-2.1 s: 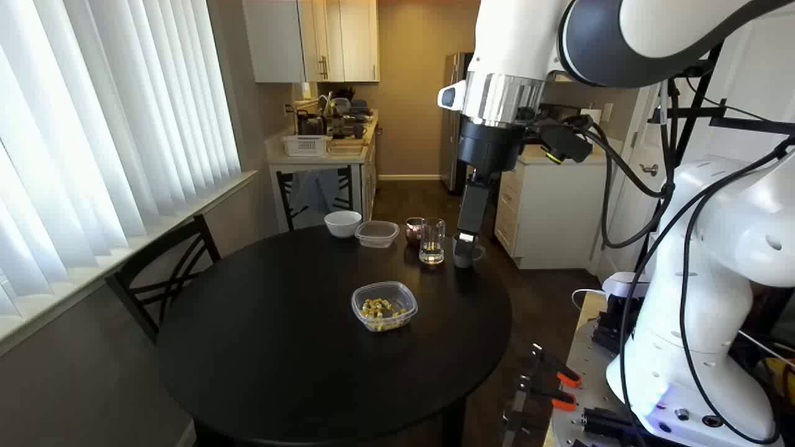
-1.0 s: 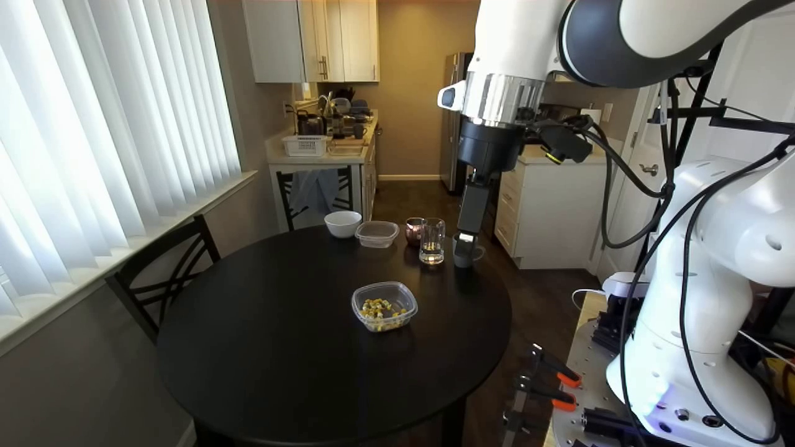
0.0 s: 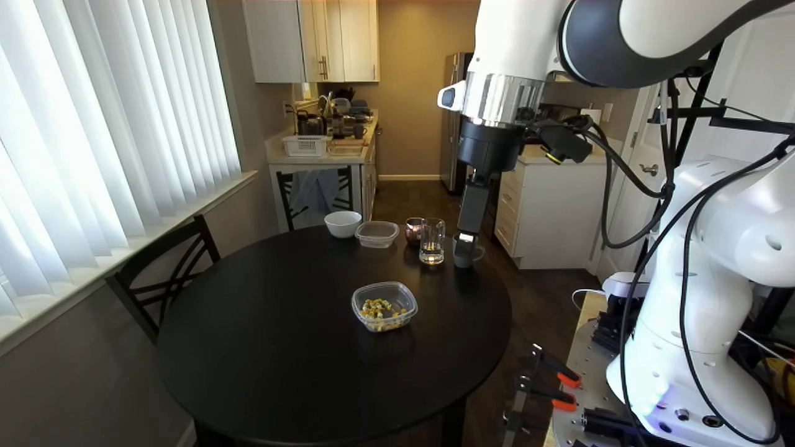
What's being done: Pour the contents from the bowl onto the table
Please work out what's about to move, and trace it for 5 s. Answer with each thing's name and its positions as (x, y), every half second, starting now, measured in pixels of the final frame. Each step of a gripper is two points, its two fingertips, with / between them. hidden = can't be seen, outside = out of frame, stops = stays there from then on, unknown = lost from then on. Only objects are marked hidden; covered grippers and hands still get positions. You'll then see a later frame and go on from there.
gripper: (470, 229)/(463, 254) (470, 229)/(463, 254) (470, 229)/(463, 254) (470, 229)/(463, 254) (470, 229)/(463, 254) (470, 229)/(463, 254) (470, 229)/(463, 254) (442, 208)/(427, 226) (412, 222)/(387, 239) (406, 216)/(377, 237) (397, 216)/(370, 238)

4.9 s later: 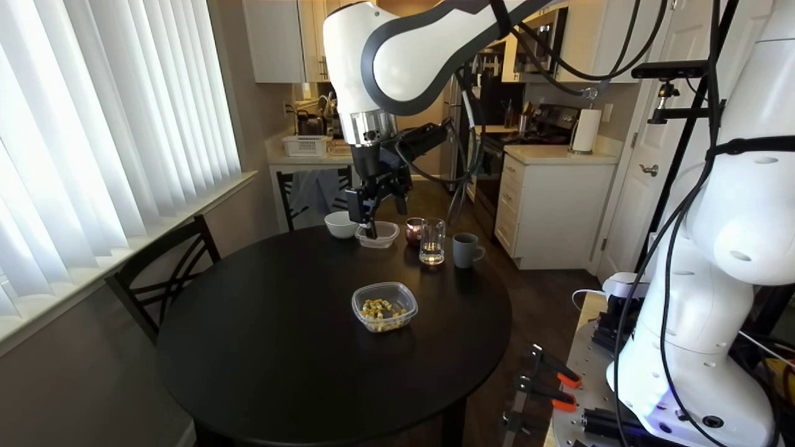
gripper: (401, 214)/(373, 236) (385, 233)/(371, 259) (396, 263)/(397, 287) (403, 284)/(407, 308) (415, 285)/(424, 306) (411, 285)/(420, 306) (410, 297)/(419, 318) (402, 308)/(415, 328) (403, 316)/(420, 336) (404, 312)/(421, 333) (408, 320)/(418, 330)

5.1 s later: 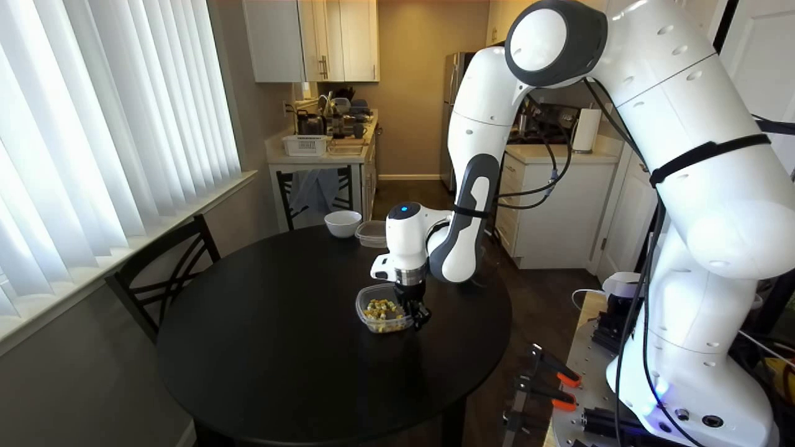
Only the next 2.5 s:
clear plastic bowl: (388, 308) (388, 309) (387, 319) (401, 306) (414, 298) (423, 288)
yellow wrapped candies: (385, 314) (385, 315) (389, 329) (402, 318) (416, 318) (406, 328)
gripper: (409, 321)/(417, 330) (410, 321)/(412, 323) (413, 322)/(414, 322) (429, 296)/(430, 296) (438, 277)/(439, 276) (439, 259)/(439, 257)

